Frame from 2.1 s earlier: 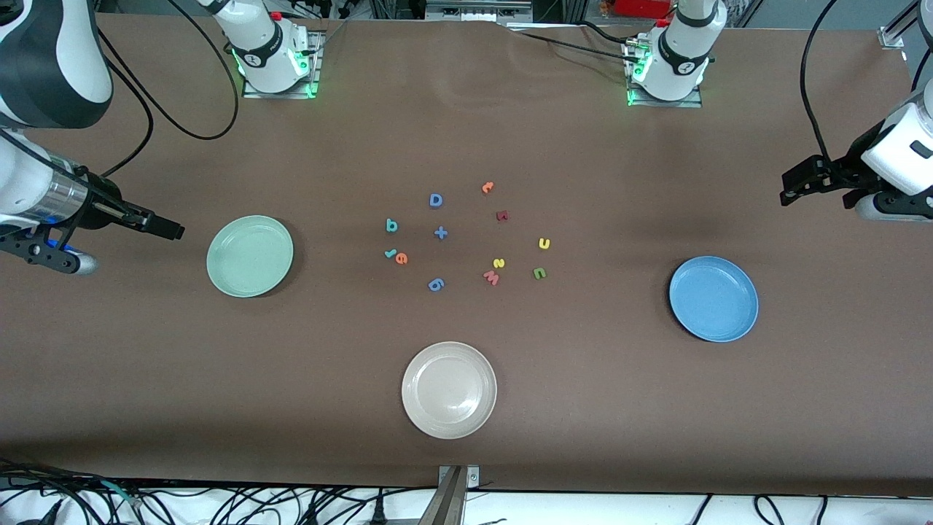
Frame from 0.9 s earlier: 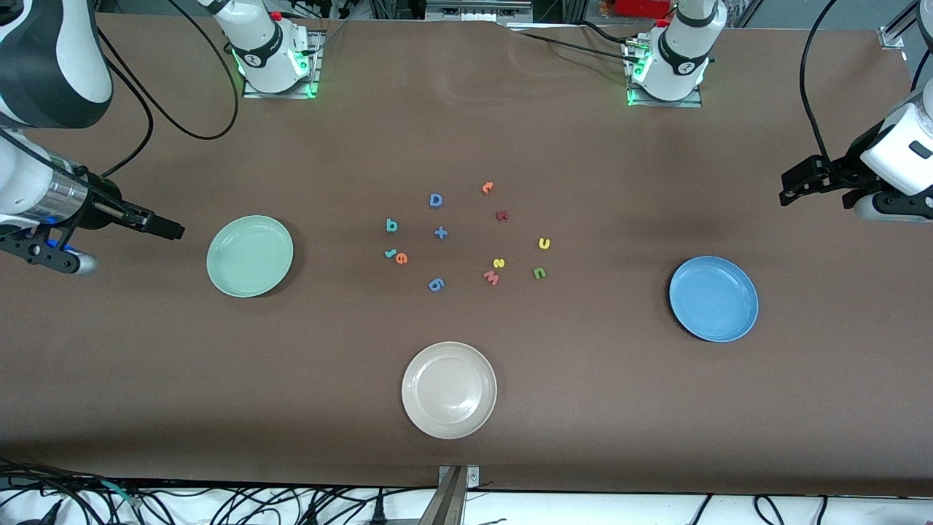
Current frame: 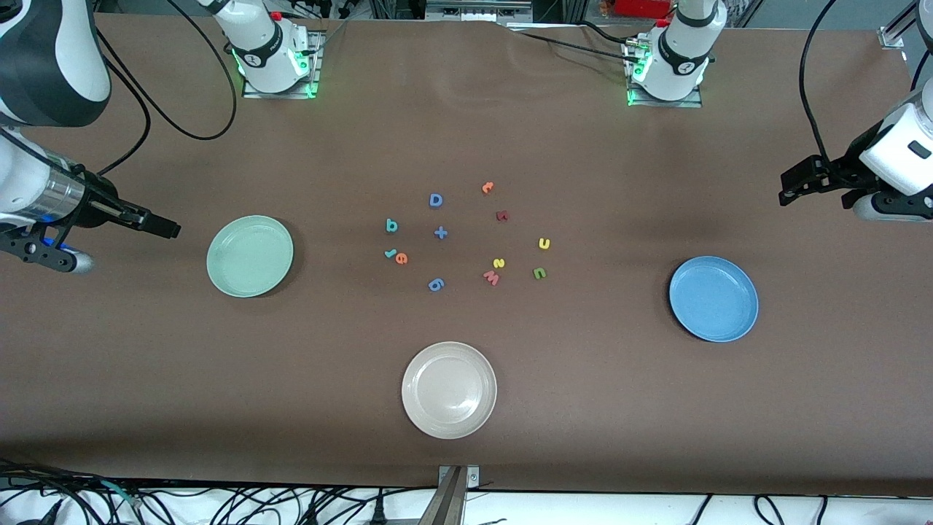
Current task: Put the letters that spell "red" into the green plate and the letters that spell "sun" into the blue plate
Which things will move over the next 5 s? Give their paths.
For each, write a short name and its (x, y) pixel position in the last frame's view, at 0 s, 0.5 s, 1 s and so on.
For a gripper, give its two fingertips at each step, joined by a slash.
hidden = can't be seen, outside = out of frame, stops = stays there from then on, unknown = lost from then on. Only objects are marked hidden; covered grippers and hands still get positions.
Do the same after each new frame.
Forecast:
robot's left gripper: (781, 201)/(839, 204) (777, 201)/(835, 204) (777, 201)/(835, 204) (763, 202)/(821, 206) (626, 231)/(676, 234) (543, 234)/(585, 240) (525, 238)/(561, 246) (528, 245)/(561, 252) (530, 246)/(557, 252) (537, 249)/(551, 252) (537, 249)/(551, 252)
robot's right gripper: (130, 215)/(176, 232) (135, 214)/(180, 231) (137, 213)/(183, 229) (166, 213)/(212, 227) (263, 227)/(305, 243) (335, 220)/(372, 235) (357, 211)/(390, 223) (377, 208)/(408, 218) (374, 214)/(403, 220) (375, 217)/(401, 223) (380, 222)/(403, 227)

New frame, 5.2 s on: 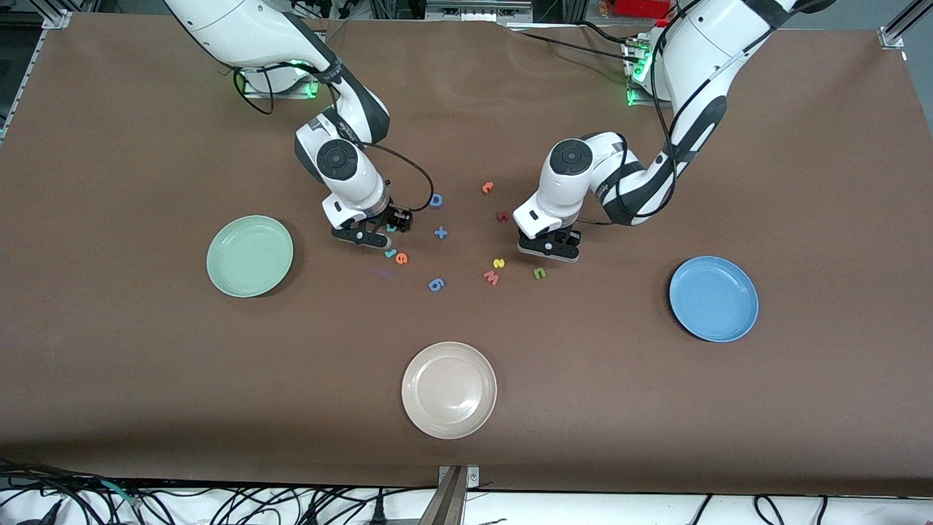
teal letter d: (391, 226) hidden hidden hidden hidden hidden hidden hidden hidden (252, 233) (252, 233)
robot's left gripper: (537, 248)/(551, 251) (537, 247)/(548, 250) (537, 248)/(548, 250) (537, 248)/(547, 250) (537, 252)/(547, 253) (576, 273)/(587, 274) (671, 293)/(682, 294) (713, 292)/(724, 294) (704, 295)/(736, 299) (602, 284)/(642, 285) (536, 272)/(573, 267)
robot's right gripper: (381, 223)/(404, 228) (389, 227)/(400, 229) (385, 231)/(395, 234) (329, 240)/(341, 243) (242, 246)/(255, 248) (236, 235)/(247, 237) (246, 230)/(257, 232) (233, 233)/(264, 239) (269, 237)/(304, 248) (333, 237)/(365, 252) (360, 240)/(388, 258)

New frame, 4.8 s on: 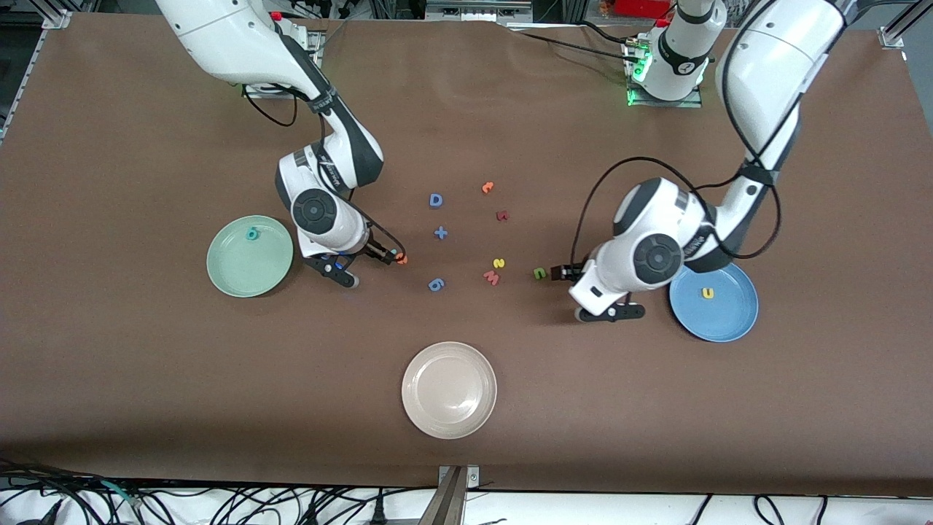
green letter n: (539, 273) hidden hidden hidden hidden hidden hidden hidden hidden hidden (711, 308)
robot's left gripper: (558, 274)/(597, 272) (522, 270)/(557, 263) (522, 274)/(555, 265) (530, 274)/(545, 269) (533, 275)/(543, 272) (584, 295)/(595, 292) (662, 308)/(674, 306) (704, 306)/(716, 306) (699, 300)/(735, 301) (624, 294)/(664, 295) (530, 276)/(569, 272)
robot's right gripper: (356, 239)/(385, 256) (361, 241)/(389, 259) (369, 241)/(397, 259) (370, 240)/(397, 259) (376, 241)/(402, 260) (377, 243)/(404, 262) (373, 243)/(401, 262) (372, 243)/(397, 260) (373, 244)/(396, 259) (377, 245)/(397, 259) (383, 248)/(395, 256)

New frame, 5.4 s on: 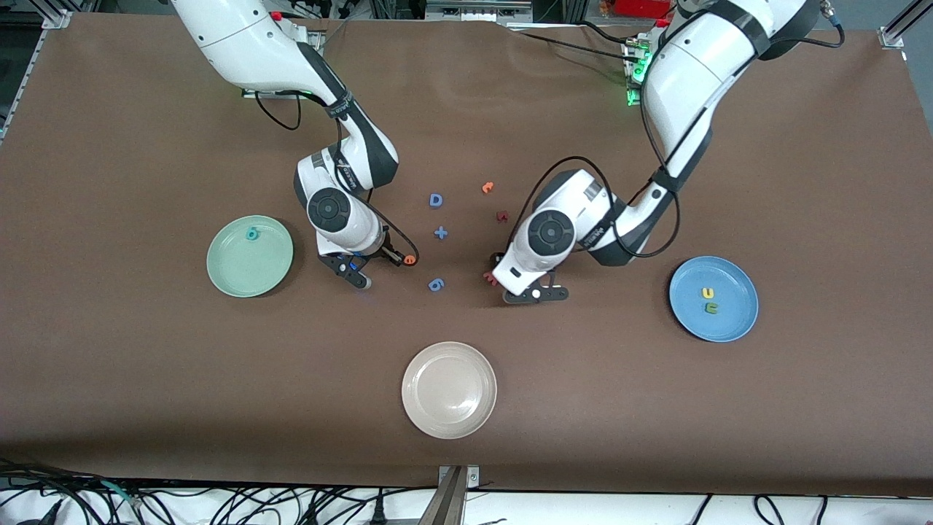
robot's left gripper: (503, 265)/(541, 263) (488, 254)/(523, 254) (490, 254)/(520, 254) (489, 253)/(517, 253) (490, 252)/(513, 252) (489, 255)/(510, 255) (488, 259)/(509, 258) (494, 261)/(506, 260) (500, 272)/(511, 271) (562, 286)/(574, 284) (647, 277)/(659, 277)
robot's right gripper: (387, 251)/(393, 255) (382, 251)/(388, 255) (302, 247)/(310, 251) (245, 239)/(252, 241) (262, 236)/(269, 238) (259, 235)/(276, 240) (270, 235)/(299, 247) (303, 234)/(336, 257) (352, 245)/(380, 271) (389, 248)/(415, 272) (398, 246)/(423, 268)

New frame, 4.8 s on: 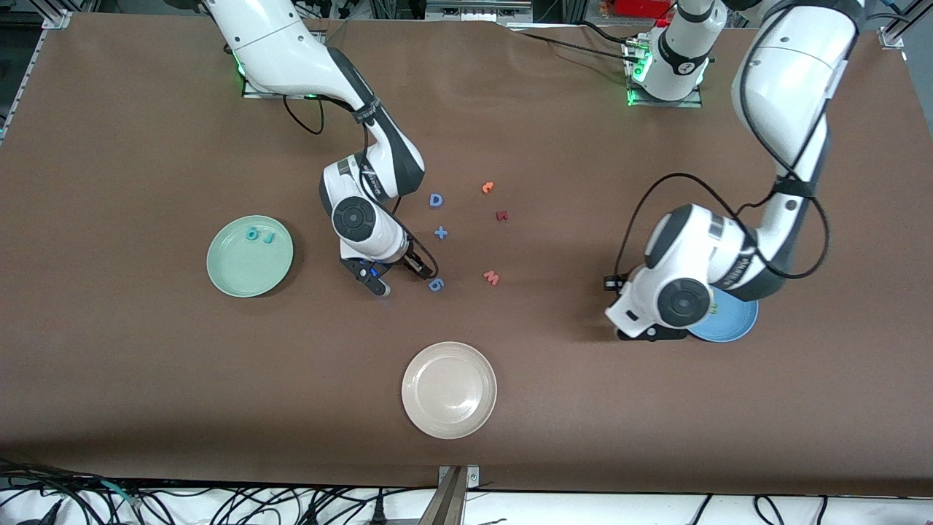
robot's left gripper: (625, 278)/(637, 277) (694, 283)/(706, 285) (704, 284)/(731, 287) (712, 285)/(754, 287) (734, 289)/(779, 290) (766, 279)/(815, 279) (779, 229)/(830, 230) (801, 161)/(859, 163) (800, 160)/(860, 163) (794, 165)/(854, 169) (789, 171)/(848, 175)
robot's right gripper: (398, 246)/(424, 269) (398, 249)/(421, 268) (404, 255)/(415, 264) (404, 256)/(413, 264) (353, 260)/(363, 268) (266, 251)/(278, 258) (220, 242)/(232, 247) (226, 238)/(238, 242) (207, 242)/(242, 253) (143, 238)/(184, 251) (97, 221)/(137, 239)

